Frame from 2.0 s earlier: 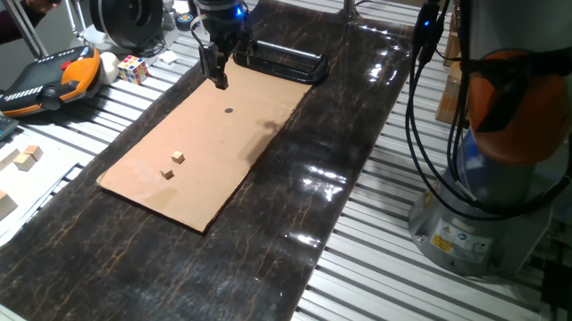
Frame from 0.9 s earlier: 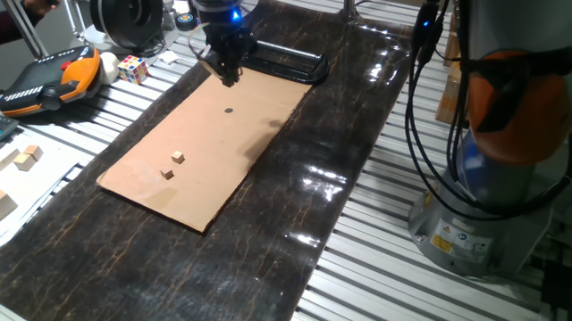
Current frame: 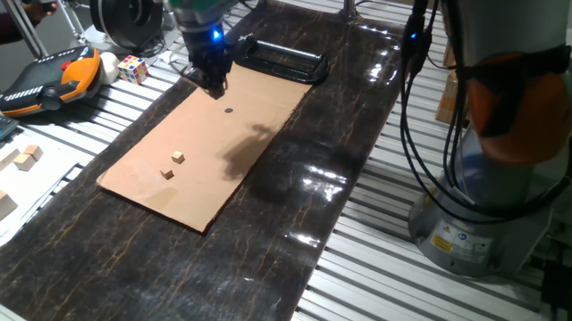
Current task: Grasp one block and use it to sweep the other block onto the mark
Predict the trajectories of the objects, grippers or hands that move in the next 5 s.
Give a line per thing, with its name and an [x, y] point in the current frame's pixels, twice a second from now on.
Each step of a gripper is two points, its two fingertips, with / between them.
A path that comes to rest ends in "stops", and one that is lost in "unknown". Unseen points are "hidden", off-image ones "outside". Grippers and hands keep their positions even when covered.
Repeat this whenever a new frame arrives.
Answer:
gripper: [217, 93]/[217, 93] [211, 105]/[211, 105] [206, 118]/[206, 118] [201, 128]/[201, 128] [193, 134]/[193, 134] [192, 142]/[192, 142] [186, 148]/[187, 148] stops

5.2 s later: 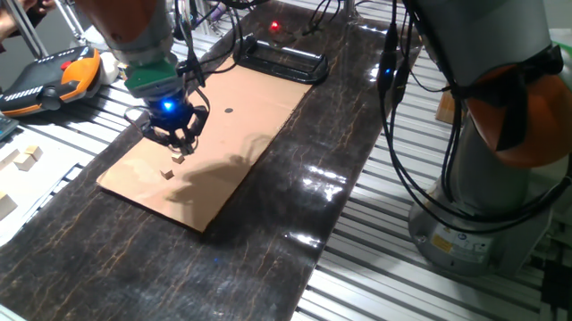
gripper: [187, 148]/[187, 148] [180, 154]/[180, 154] [175, 158]/[175, 158] [171, 158]/[171, 158] [168, 162]/[168, 162] [167, 166]/[167, 166] stops

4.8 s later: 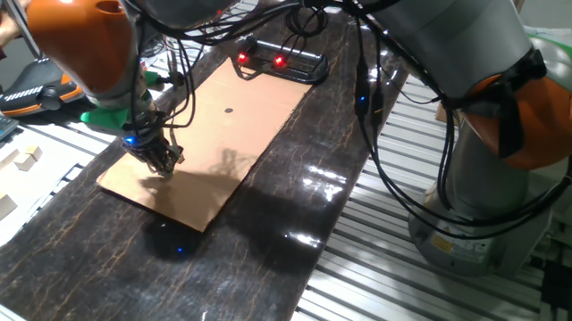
gripper: [165, 169]/[165, 169] [165, 169]/[165, 169] [163, 168]/[163, 168] [155, 164]/[167, 171] [155, 160]/[170, 171] [157, 163]/[168, 171] [158, 164]/[168, 171] [160, 166]/[167, 171] stops

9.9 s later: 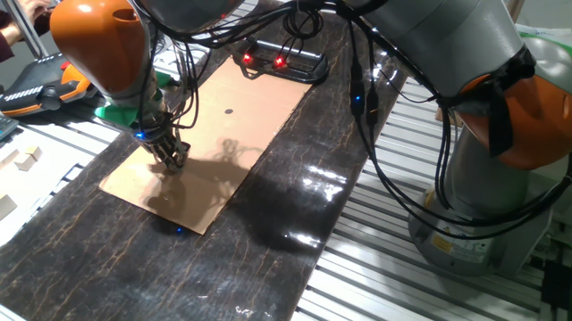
darker wooden block: [174, 169] [175, 168] [176, 167] [178, 166] [180, 164] [182, 162] [183, 161] [184, 161] [185, 160] stops
light wooden block: [179, 159] [180, 159] [181, 158] [182, 157] [184, 155] [186, 153] [187, 152] [188, 152] [189, 151] stops
gripper: [169, 161]/[176, 164] [170, 161]/[177, 164] [171, 160]/[178, 163] [172, 160]/[179, 162] [174, 158]/[181, 161] [176, 157]/[183, 159] [178, 156]/[185, 158] [178, 155]/[185, 157] [179, 154]/[186, 157] stops

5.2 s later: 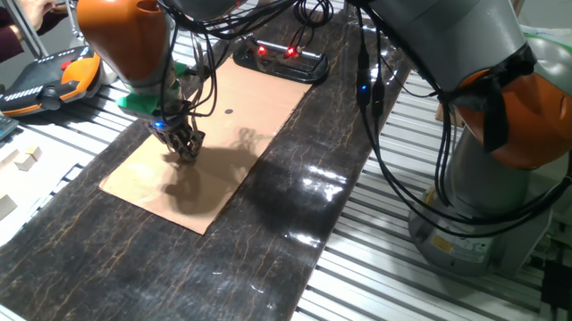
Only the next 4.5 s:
darker wooden block: [189, 157] [189, 156] [192, 155] [194, 154] [195, 152] [196, 151] [198, 150] [199, 149] stops
light wooden block: [192, 148] [193, 147] [195, 146] [197, 145] [199, 143] [200, 142] [201, 141] [202, 140] stops
gripper: [183, 152]/[190, 154] [184, 151]/[191, 153] [186, 150]/[193, 152] [188, 149]/[195, 151] [190, 147]/[197, 149] [191, 145]/[198, 147] [192, 144]/[199, 146] [193, 143]/[200, 145] [195, 142]/[202, 144] [197, 140]/[204, 142]

